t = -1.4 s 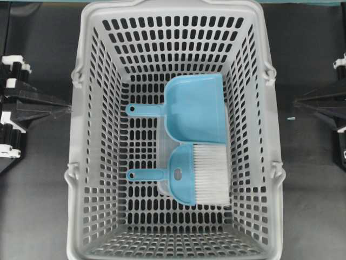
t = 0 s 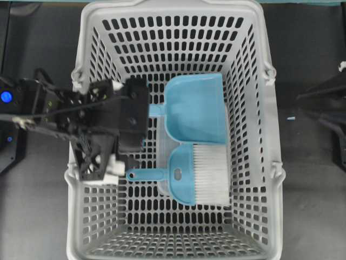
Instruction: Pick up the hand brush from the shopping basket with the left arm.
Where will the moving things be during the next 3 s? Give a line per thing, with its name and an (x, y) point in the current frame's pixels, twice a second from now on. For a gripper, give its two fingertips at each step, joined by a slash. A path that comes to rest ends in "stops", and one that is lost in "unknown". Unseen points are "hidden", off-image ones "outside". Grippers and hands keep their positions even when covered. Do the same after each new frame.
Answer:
robot's left gripper: (144, 128)/(140, 169) (152, 154)/(152, 195) (151, 160)/(150, 198) (149, 156)/(147, 193) (149, 157)/(148, 192) (149, 172)/(148, 184) (144, 168)/(143, 181)
robot's right gripper: (312, 123)/(309, 94) (314, 132)/(309, 85) (314, 132)/(309, 85) (317, 134)/(311, 87) (317, 136)/(310, 89) stops

